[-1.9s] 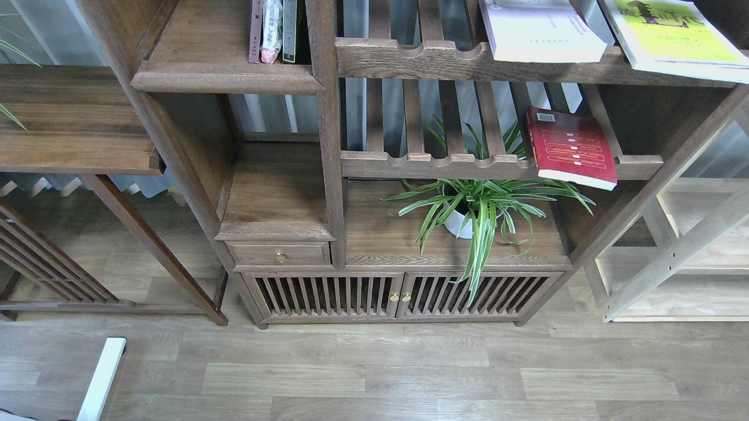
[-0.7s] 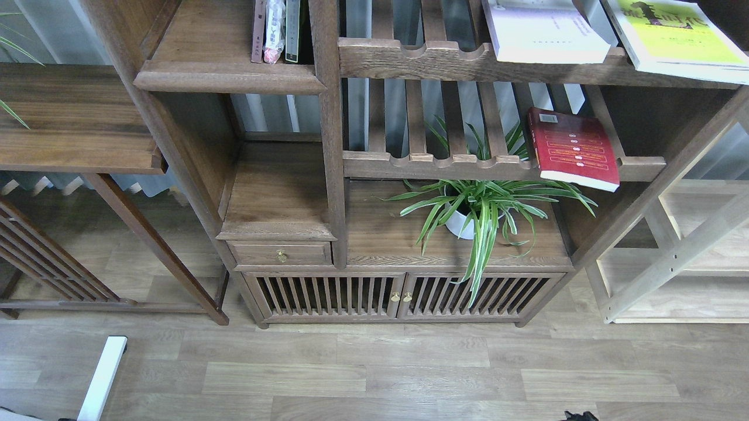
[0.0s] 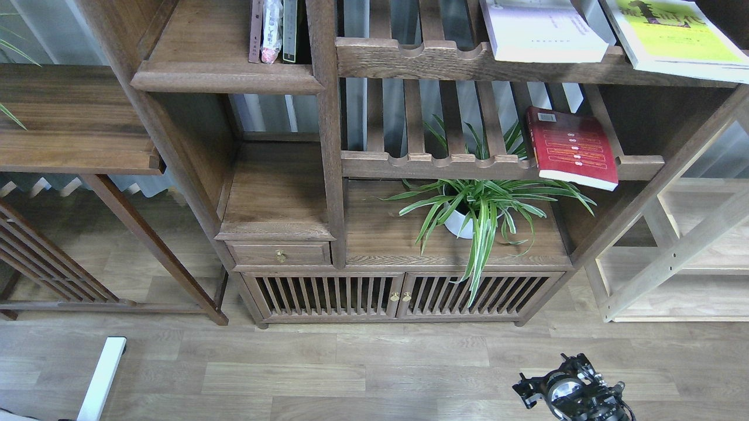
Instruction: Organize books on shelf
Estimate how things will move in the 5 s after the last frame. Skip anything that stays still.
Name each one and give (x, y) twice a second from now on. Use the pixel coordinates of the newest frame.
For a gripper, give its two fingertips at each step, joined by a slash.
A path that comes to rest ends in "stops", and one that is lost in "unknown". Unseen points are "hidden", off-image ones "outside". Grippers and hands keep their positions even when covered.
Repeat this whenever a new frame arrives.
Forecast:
robot's left gripper: outside outside outside (176, 383)/outside (177, 345)/(148, 378) (190, 328)/(165, 359) (182, 299)/(165, 332) (148, 276)/(130, 307) (142, 259)/(126, 290) (151, 259)/(135, 291) (159, 258)/(143, 289)
robot's right gripper: (551, 341)/(573, 378) (541, 321)/(568, 350) (554, 307)/(588, 327) (586, 298)/(622, 319) (626, 290)/(666, 311) (703, 249)/(747, 273) (728, 247)/outside outside outside outside outside

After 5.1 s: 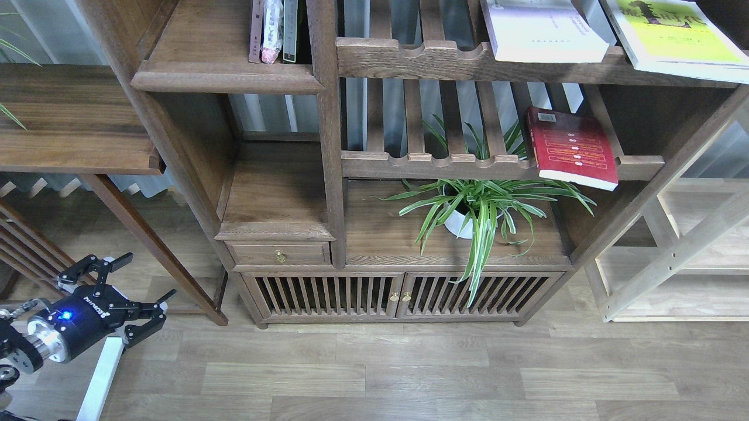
yellow-green and white book: (676, 29) (676, 29) (676, 29) (676, 29) (670, 27) (679, 25) (698, 20) (726, 7) hidden (746, 15) (739, 50)
robot's left gripper: (160, 259)/(145, 290) (160, 258)/(144, 288) (158, 256)/(141, 287) (153, 255)/(137, 286) (147, 254)/(130, 285) (146, 254)/(129, 285) (148, 256)/(131, 287) (148, 258)/(131, 289) (146, 257)/(129, 288) (151, 258)/(134, 289) (156, 258)/(139, 288)
robot's right gripper: outside outside (734, 68)/outside (692, 45)/(745, 42) (669, 26)/(698, 20) (709, 25)/(709, 25) (741, 15)/(741, 15) outside outside outside outside

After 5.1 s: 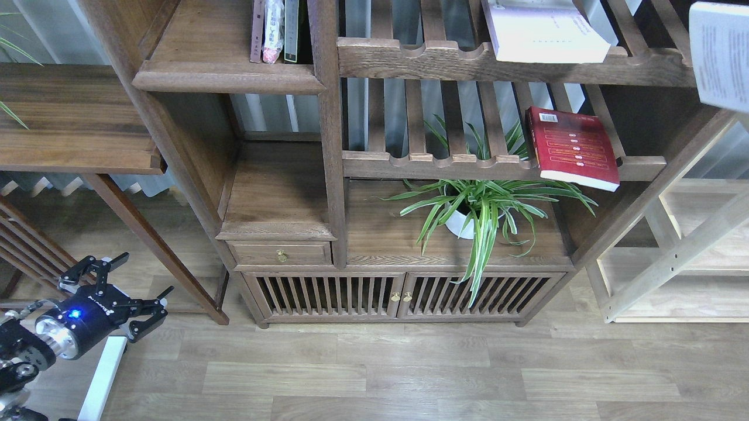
yellow-green and white book: (737, 56) (733, 196) (742, 276) (650, 303) (554, 317) (509, 314) (485, 318) (441, 304) (399, 289) (381, 279) (382, 283)
robot's left gripper: (156, 258)/(139, 289) (170, 260)/(154, 290) (182, 258)/(171, 291) (212, 275)/(200, 307) (252, 299)/(234, 327) (341, 293)/(315, 308) (346, 295)/(314, 303) (347, 297)/(314, 303) (371, 286)/(340, 296) (371, 280)/(353, 286) (362, 287)/(361, 287)
robot's right gripper: outside outside outside (698, 292)/(699, 292) (594, 303)/(595, 303) (548, 296)/(549, 296) (521, 300)/(522, 300) (481, 279)/(482, 279) (428, 266)/(429, 266) (398, 258)/(399, 258) (402, 255)/(403, 254)

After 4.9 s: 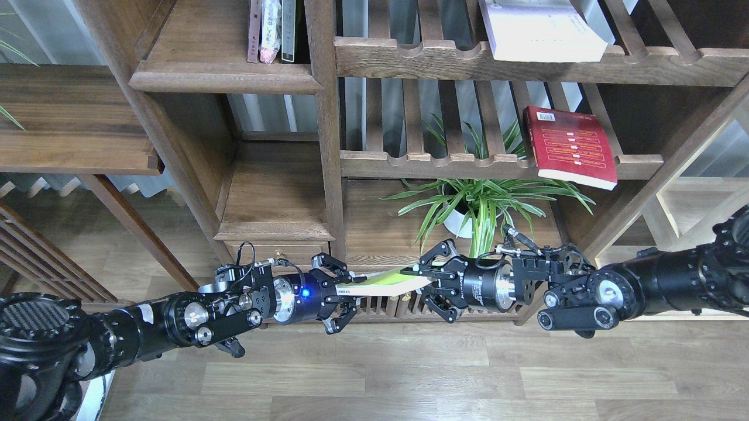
yellow-green and white book: (382, 282) (387, 282) (395, 279) (420, 252) (333, 186) (234, 118) (136, 58) (94, 15) (127, 11) (157, 6) (202, 7)
robot's left gripper: (361, 286)/(360, 286) (361, 284)/(361, 284) (364, 293)/(364, 293) (392, 266)/(392, 266) (329, 209)/(329, 209) (235, 151)/(235, 151) (136, 56)/(136, 56) outside outside outside outside
robot's right gripper: (401, 256)/(402, 255) (398, 256)/(415, 248) (459, 242)/(487, 236) (600, 278)/(638, 286) (661, 318)/(706, 333) (657, 322)/(702, 338) (637, 315)/(680, 329) (642, 329)/(686, 344) (647, 342)/(692, 356) (647, 354)/(692, 369) (648, 372)/(694, 388)

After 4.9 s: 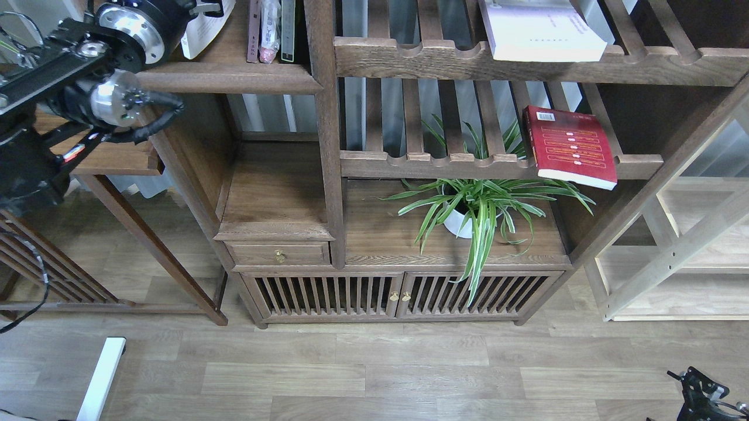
yellow-green and white book: (201, 7) (204, 7) (219, 8) (232, 8) (231, 9) (238, 11) (236, 11) (236, 12) (235, 13) stops
robot's left gripper: outside outside outside outside outside outside outside/(232, 11) outside/(230, 12) outside/(234, 12) outside/(232, 10) outside/(228, 12)
robot's right gripper: (648, 370)/(693, 385) (650, 379)/(697, 395) (652, 386)/(698, 404) stops

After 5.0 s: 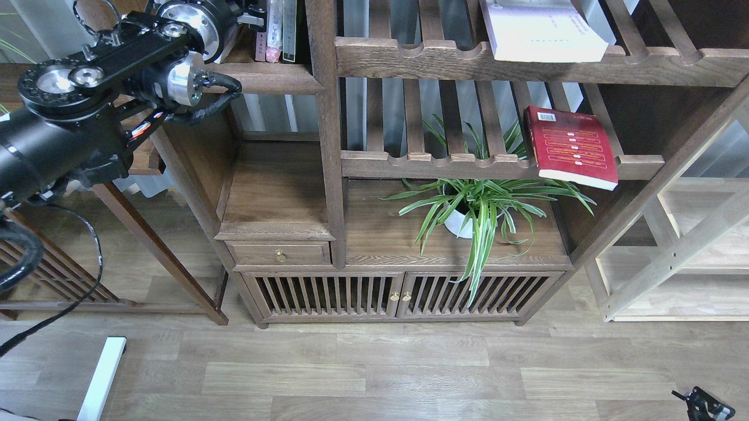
robot's left gripper: outside/(228, 12) outside/(233, 16) outside/(221, 16) outside/(199, 15) outside/(206, 19) outside/(207, 21) (179, 7)/(176, 52) (183, 110)/(174, 146) (182, 264)/(168, 293) (201, 304)/(188, 334) (201, 299)/(188, 328)
robot's right gripper: (653, 391)/(699, 409) (652, 392)/(699, 410) (651, 392)/(697, 410) (647, 398)/(693, 416) (650, 403)/outside (650, 402)/(697, 420) (648, 400)/(695, 419) (648, 399)/(694, 418) (642, 373)/(686, 391) (648, 296)/(691, 310) (675, 198)/(722, 201)

